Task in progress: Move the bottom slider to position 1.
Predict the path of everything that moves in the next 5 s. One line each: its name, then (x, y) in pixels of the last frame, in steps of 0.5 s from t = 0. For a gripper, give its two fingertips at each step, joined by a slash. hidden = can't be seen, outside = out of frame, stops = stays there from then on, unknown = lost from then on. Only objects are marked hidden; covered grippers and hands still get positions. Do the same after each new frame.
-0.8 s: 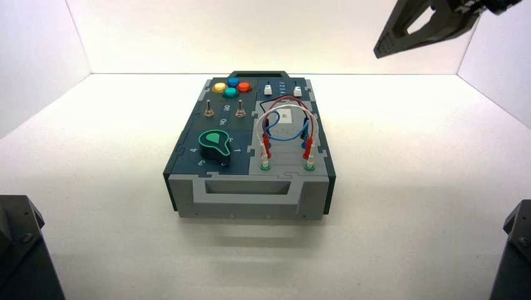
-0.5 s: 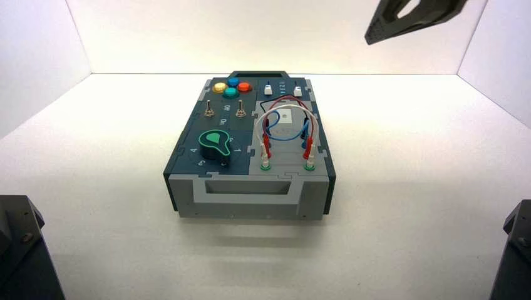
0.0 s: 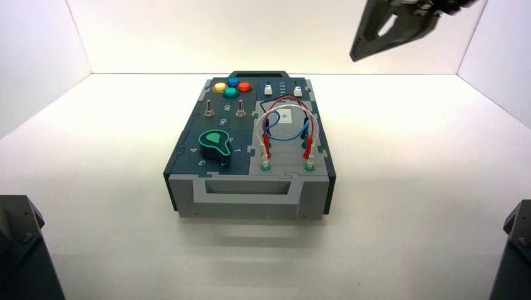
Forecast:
robot's right gripper: (352, 53)/(352, 53) (296, 40)/(297, 40) (271, 67)/(271, 67) (255, 78)/(255, 78) (253, 84)/(254, 84) (257, 84)/(257, 83) (263, 85)/(263, 85) stops

